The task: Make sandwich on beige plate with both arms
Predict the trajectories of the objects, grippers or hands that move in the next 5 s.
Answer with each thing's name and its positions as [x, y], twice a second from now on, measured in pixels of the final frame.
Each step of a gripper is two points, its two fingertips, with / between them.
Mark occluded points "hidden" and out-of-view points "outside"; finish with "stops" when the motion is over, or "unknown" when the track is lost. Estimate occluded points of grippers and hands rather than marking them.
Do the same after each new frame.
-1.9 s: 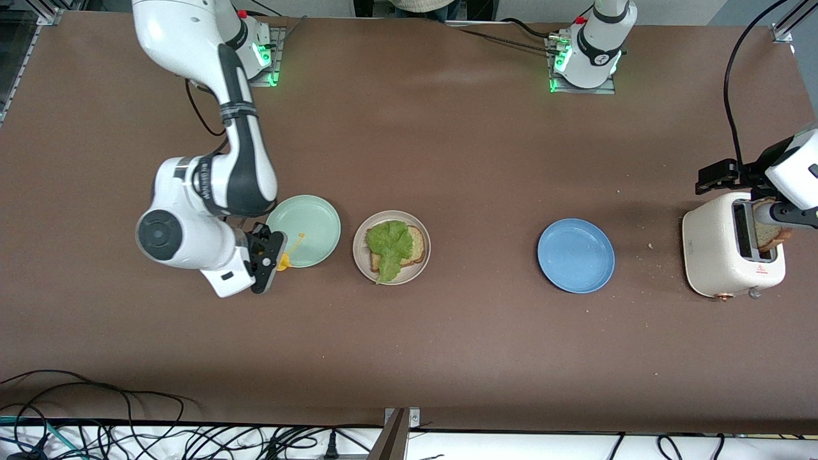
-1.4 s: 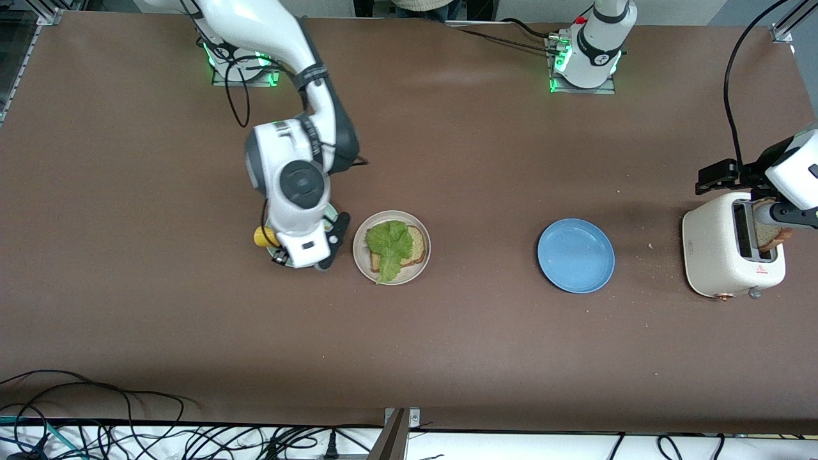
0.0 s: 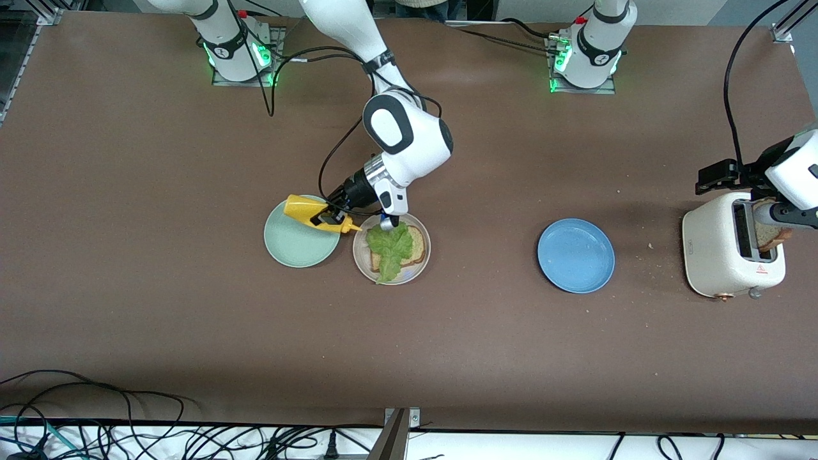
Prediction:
yellow mustard bottle: [316, 213] [290, 218] [268, 222] hidden [248, 248] [217, 249] [192, 239] [186, 230] [201, 227] [217, 224] [219, 224]
robot's right gripper: [312, 222]/[313, 220] [295, 228]/[296, 226] [275, 235]/[276, 233] [255, 239]/[256, 236] [243, 240]/[245, 238] [217, 244]/[219, 242] [198, 237]/[199, 235] [197, 231]/[197, 228] [210, 228]/[210, 225] [229, 225]/[228, 222] [234, 231]/[233, 218]

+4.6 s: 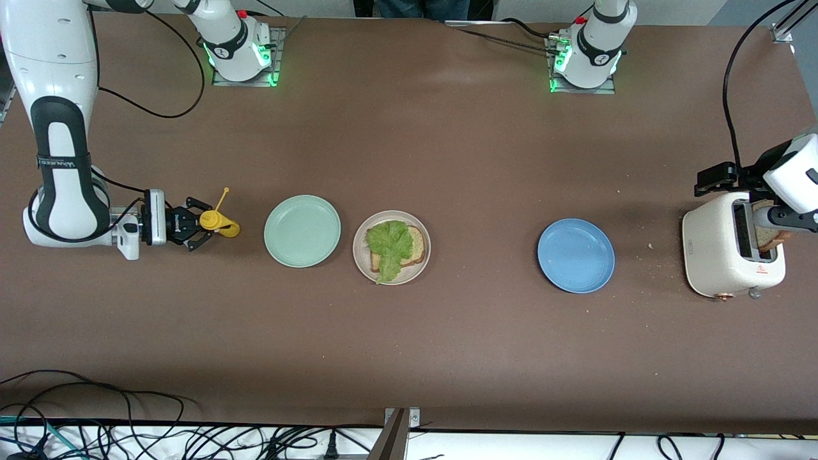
robot's left gripper: [698, 191]/[748, 197] [697, 191]/[747, 197] [697, 192]/[747, 197] [697, 192]/[747, 198] [698, 192]/[748, 198] [731, 195]/[780, 196] [746, 203]/[795, 205] [768, 214]/[815, 218] [764, 216]/[808, 221] [761, 217]/[789, 220] [770, 221]/[776, 221]
robot's right gripper: [229, 224]/[229, 222] [234, 232]/[233, 217] [215, 243]/[215, 210] [181, 240]/[183, 205] [130, 224]/[139, 187] [105, 204]/[133, 175] [80, 180]/[125, 169] [42, 157]/[92, 161] [43, 167]/[89, 172] [44, 165]/[95, 170] [48, 161]/[98, 166]

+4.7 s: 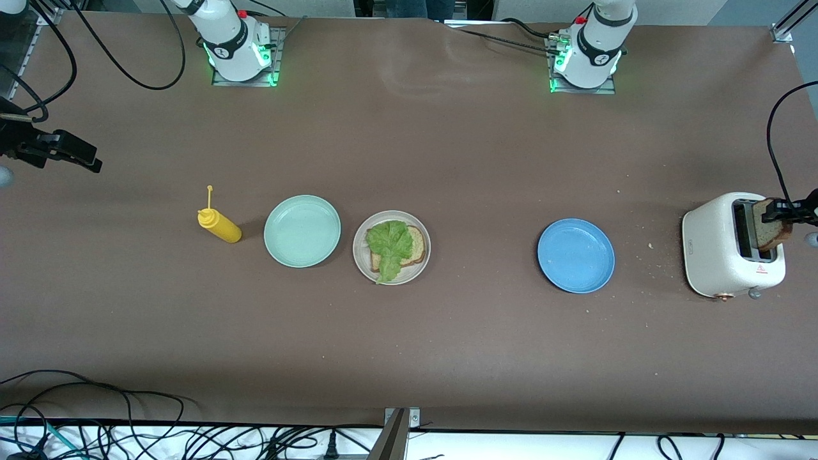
slice of bread: [771, 226] [748, 229] [725, 231] [702, 234] [596, 225] [506, 217] [458, 226] [418, 235] [405, 238] [392, 241] [384, 243]
robot's left gripper: [764, 218]/[782, 221] [773, 223]/[779, 224] [787, 226]/[792, 227] [720, 223]/[724, 225] [596, 222]/[598, 223] [517, 211]/[519, 212] [464, 224]/[466, 224] [426, 231]/[429, 231] [402, 236]/[404, 236] [391, 236]/[394, 236] [391, 237]/[393, 236]

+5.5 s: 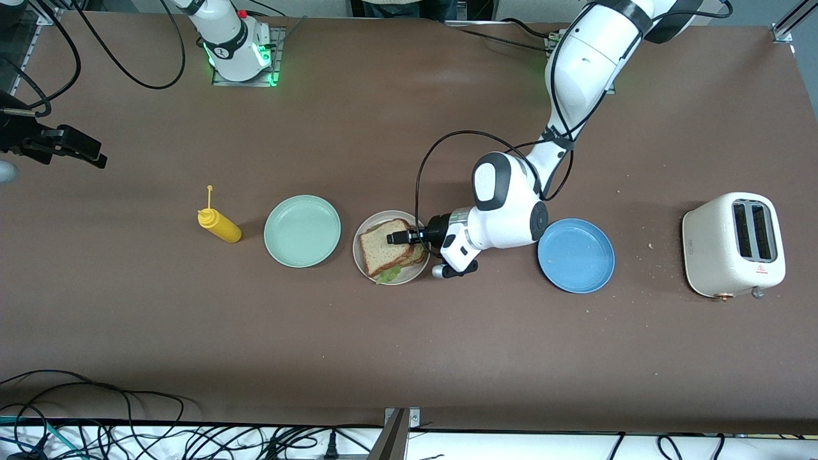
robot's left gripper: [388, 238]/[404, 236] [396, 246]/[421, 242] [421, 255]/[447, 252] [452, 254]/[481, 254] [470, 251]/[502, 251] [504, 245]/[539, 246] [569, 237]/[609, 238] [625, 217]/[669, 219] [645, 190]/[694, 189] [648, 171]/[697, 170] [671, 147]/[723, 149]

